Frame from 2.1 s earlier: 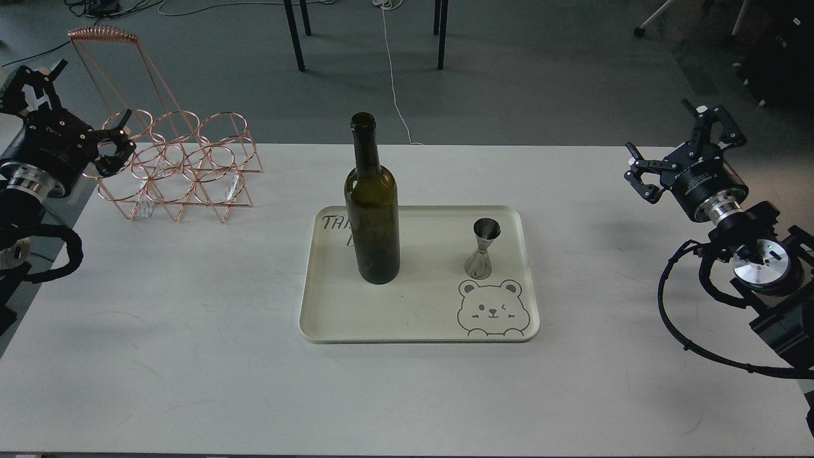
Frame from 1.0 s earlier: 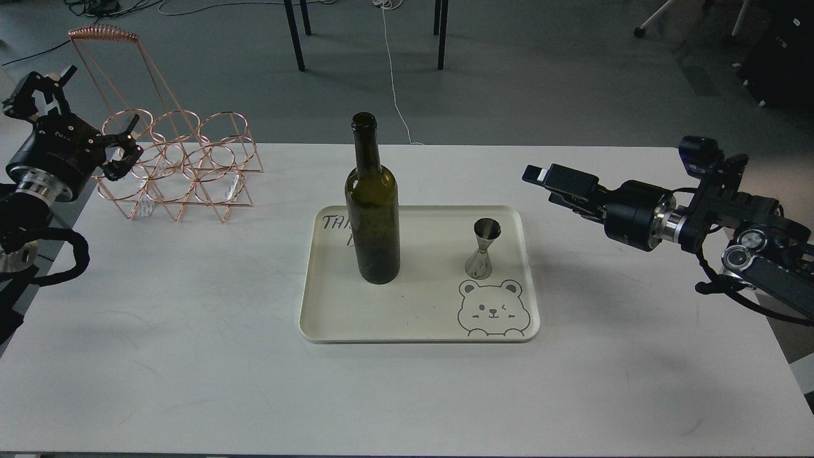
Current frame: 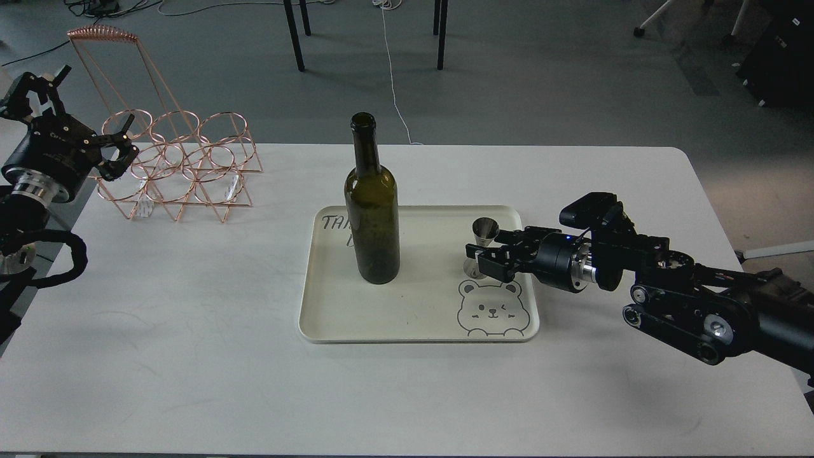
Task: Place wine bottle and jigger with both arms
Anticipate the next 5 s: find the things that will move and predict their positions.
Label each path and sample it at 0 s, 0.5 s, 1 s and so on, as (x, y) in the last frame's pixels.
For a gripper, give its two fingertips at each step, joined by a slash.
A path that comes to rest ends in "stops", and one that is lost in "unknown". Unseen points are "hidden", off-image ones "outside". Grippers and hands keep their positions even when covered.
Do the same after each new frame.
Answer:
steel jigger: (481, 248) (481, 248) (494, 221) (571, 201) (661, 226) (642, 239) (637, 245) stops
robot's left gripper: (65, 70)/(125, 112) (65, 71)/(126, 112) (60, 69)/(122, 111) (56, 64)/(119, 106) (59, 62)/(121, 105) (58, 58)/(120, 101) (52, 56)/(115, 100) (27, 12)/(93, 68) (179, 14)/(193, 74) (330, 198)/(293, 175) (357, 178)/(314, 142)
robot's right gripper: (469, 251)/(492, 239) (470, 248)/(478, 244) (476, 240)/(477, 240) (586, 171)/(587, 171) (655, 222)/(659, 221) (630, 237)/(644, 234) (620, 247)/(654, 239) (707, 194)/(755, 196) (737, 70)/(752, 111) (750, 40)/(738, 92) (751, 38)/(738, 91)

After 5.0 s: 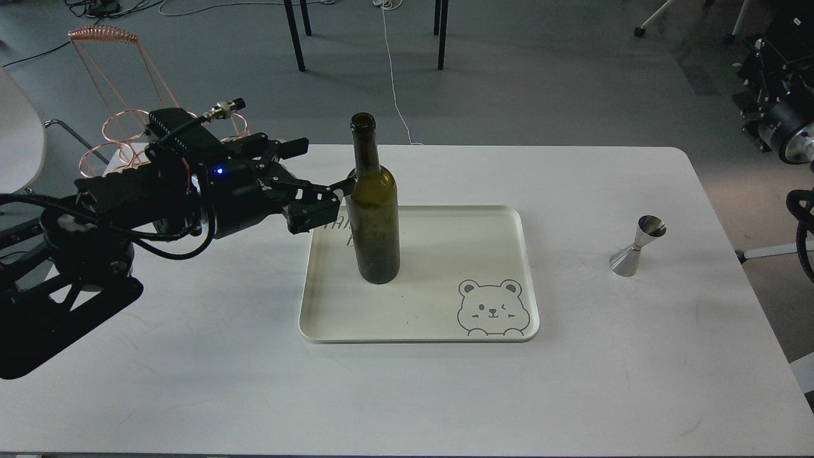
dark green wine bottle: (373, 210) (373, 210) (372, 209) (362, 193) (282, 120) (198, 95) (178, 90) (178, 97) (195, 120) (197, 128) (197, 127)
robot's left gripper: (355, 180)/(312, 144) (383, 169)/(341, 138) (392, 155)/(372, 141) (368, 124)/(363, 121) outside outside outside (152, 5)/(146, 4) (188, 45)/(173, 41) (196, 57)/(156, 49) (196, 54)/(159, 49)
robot's right gripper: (751, 38)/(738, 91) (749, 40)/(737, 92) (747, 40)/(735, 93) (746, 40)/(733, 93) (745, 38)/(733, 91) (741, 36)/(729, 89) (740, 36)/(728, 89) (735, 39)/(723, 91) stops

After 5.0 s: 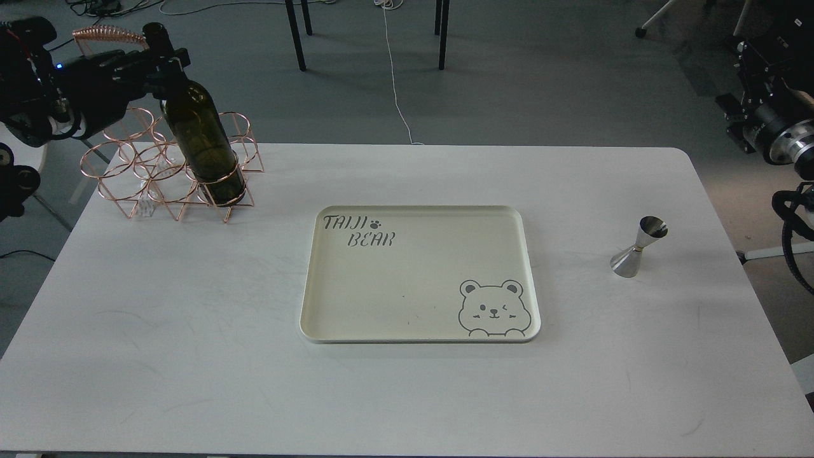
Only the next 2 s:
robot's left gripper: (196, 54)/(158, 49) (192, 65)/(177, 62) (201, 66)/(155, 59) outside outside/(32, 21)
robot's right gripper: (733, 41)/(721, 93) (733, 41)/(721, 93) (733, 40)/(721, 92) (750, 24)/(733, 79) (800, 7)/(766, 66)

